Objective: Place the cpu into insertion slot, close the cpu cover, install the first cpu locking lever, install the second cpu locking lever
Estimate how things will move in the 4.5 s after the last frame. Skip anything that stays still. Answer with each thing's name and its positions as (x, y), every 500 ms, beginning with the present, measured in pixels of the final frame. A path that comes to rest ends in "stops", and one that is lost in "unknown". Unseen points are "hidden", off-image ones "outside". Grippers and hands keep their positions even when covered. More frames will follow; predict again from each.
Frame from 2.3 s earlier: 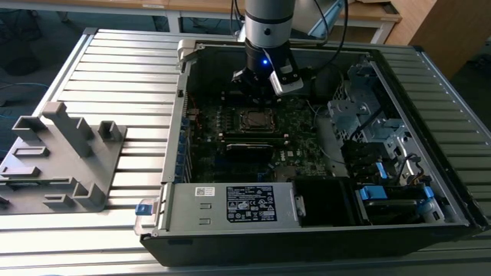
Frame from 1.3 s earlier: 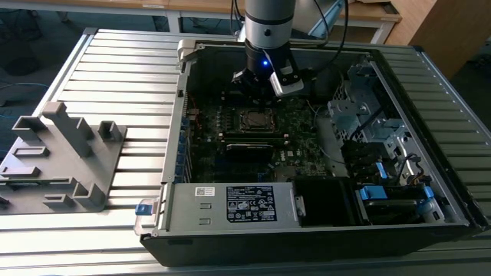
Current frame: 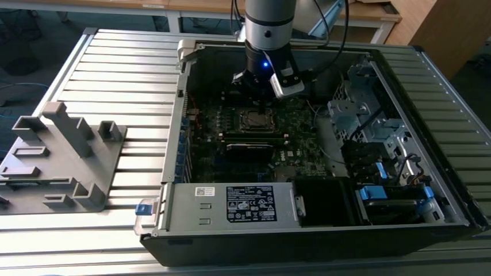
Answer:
metal CPU socket cover: (257, 108) (257, 108) (257, 109) (257, 110) (257, 112) (257, 113) (257, 115) stops

